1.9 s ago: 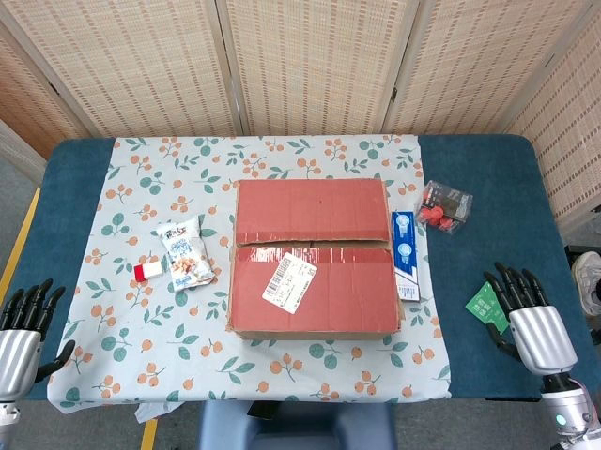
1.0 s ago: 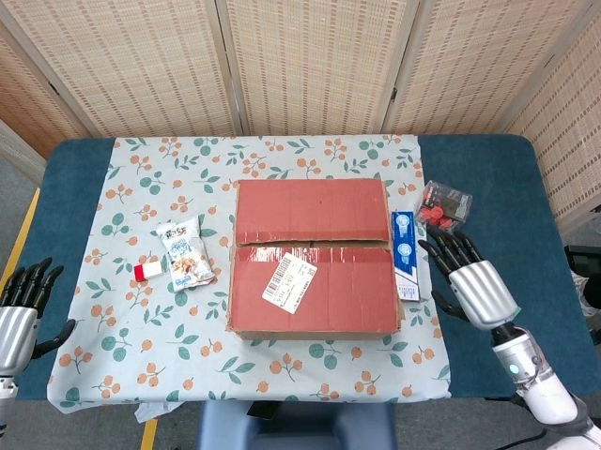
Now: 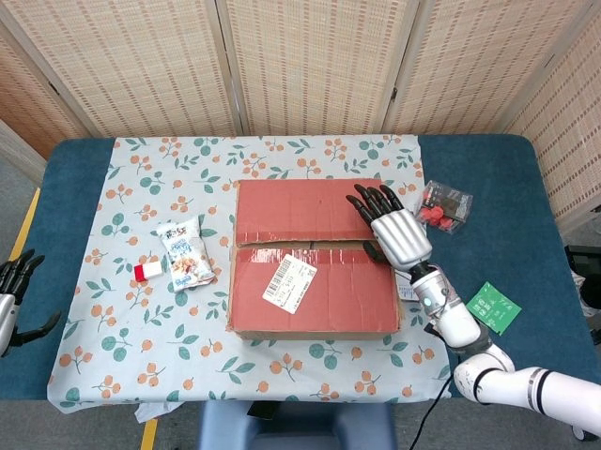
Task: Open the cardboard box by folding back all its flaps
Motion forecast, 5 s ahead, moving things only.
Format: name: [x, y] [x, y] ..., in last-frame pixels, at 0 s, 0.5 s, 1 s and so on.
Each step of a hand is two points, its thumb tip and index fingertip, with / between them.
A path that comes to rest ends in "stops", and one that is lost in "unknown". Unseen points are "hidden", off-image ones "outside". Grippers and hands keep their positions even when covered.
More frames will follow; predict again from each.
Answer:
left hand: [59, 314]/[43, 257] [49, 309]/[30, 252] [48, 307]/[30, 251] [45, 304]/[26, 249] [47, 306]/[28, 250] [52, 305]/[34, 252] [50, 305]/[32, 252] [50, 304]/[31, 251] [51, 305]/[34, 252] stops
right hand: [365, 244]/[347, 197] [359, 227]/[341, 170] [362, 177]/[353, 121] [372, 143]/[370, 89] [366, 164]/[357, 111] [396, 247]/[381, 189] [389, 252]/[376, 214] [381, 261]/[370, 235] [383, 277]/[368, 247] [394, 322]/[372, 278] [410, 378]/[386, 323]

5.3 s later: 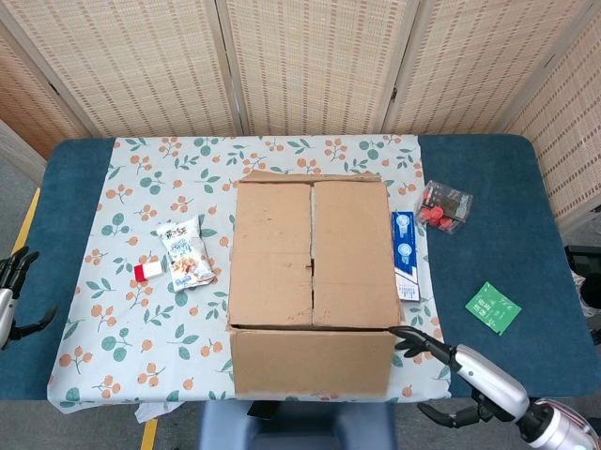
red and brown cardboard box: [314, 264] [314, 264] [314, 264] [314, 264] [314, 264] [314, 264] [319, 264] [326, 266] [334, 268] stops
left hand: [55, 307]/[39, 253] [55, 306]/[36, 252] [47, 303]/[27, 250] [30, 296]/[28, 255] [22, 292]/[31, 259] [22, 292]/[33, 262] [22, 292]/[34, 263] [27, 293]/[40, 265] [44, 293]/[57, 266] [66, 291]/[80, 265] [104, 290]/[122, 262]
right hand: [419, 405]/[395, 347] [372, 341]/[360, 316] [317, 292]/[327, 280] [291, 275]/[309, 267] [292, 274]/[310, 267] [298, 273]/[313, 267] [306, 270]/[318, 264] [329, 264]/[327, 246] [389, 251]/[383, 232] [452, 264]/[455, 247] [485, 292]/[491, 268]

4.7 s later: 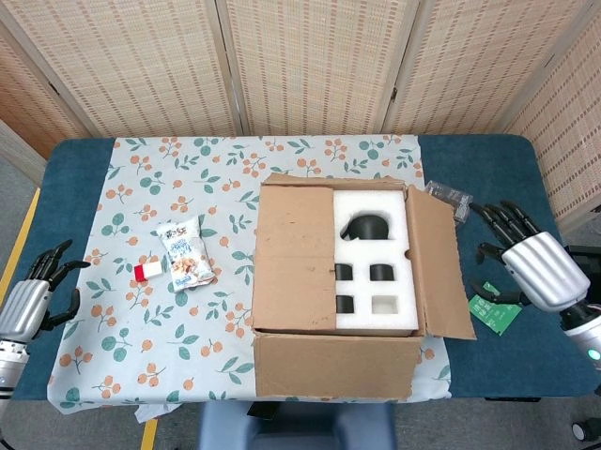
left hand: [76, 290]/[90, 264] [132, 291]/[153, 258] [199, 292]/[220, 251] [249, 284]/[271, 268] [289, 272]/[310, 267] [320, 265]/[340, 261] [335, 262]/[354, 259] [332, 262]/[347, 260] [321, 260]/[333, 258] [315, 257]/[327, 254] [310, 255]/[322, 251]
right hand: [472, 284]/[479, 262] [498, 297]/[503, 272] [525, 303]/[527, 271] [546, 302]/[546, 271] [556, 298]/[556, 268] [570, 292]/[568, 264] [584, 288]/[583, 263] [586, 290]/[584, 263] [580, 292]/[577, 265] [578, 292]/[575, 266] [576, 294]/[573, 267]

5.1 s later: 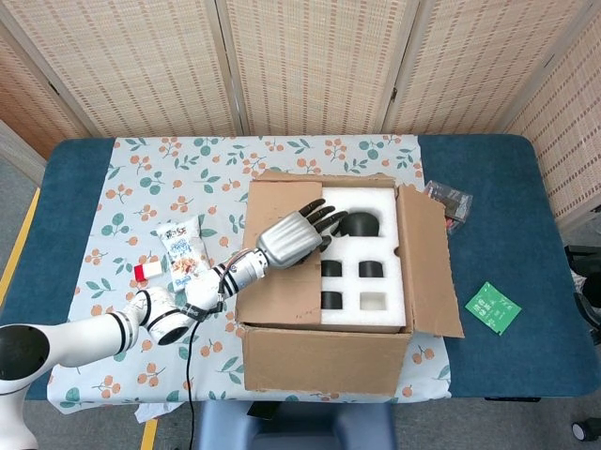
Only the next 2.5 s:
left hand: [309, 255]/[321, 250] [304, 248]/[317, 243] [294, 237]/[307, 230] [261, 212]/[276, 198] [214, 198]/[225, 176] [150, 206]/[160, 170]
right hand: [576, 294]/[573, 267] [573, 298]/[570, 268] [571, 301]/[567, 269] [568, 301]/[565, 269] [566, 300]/[564, 269] [557, 297]/[557, 262]

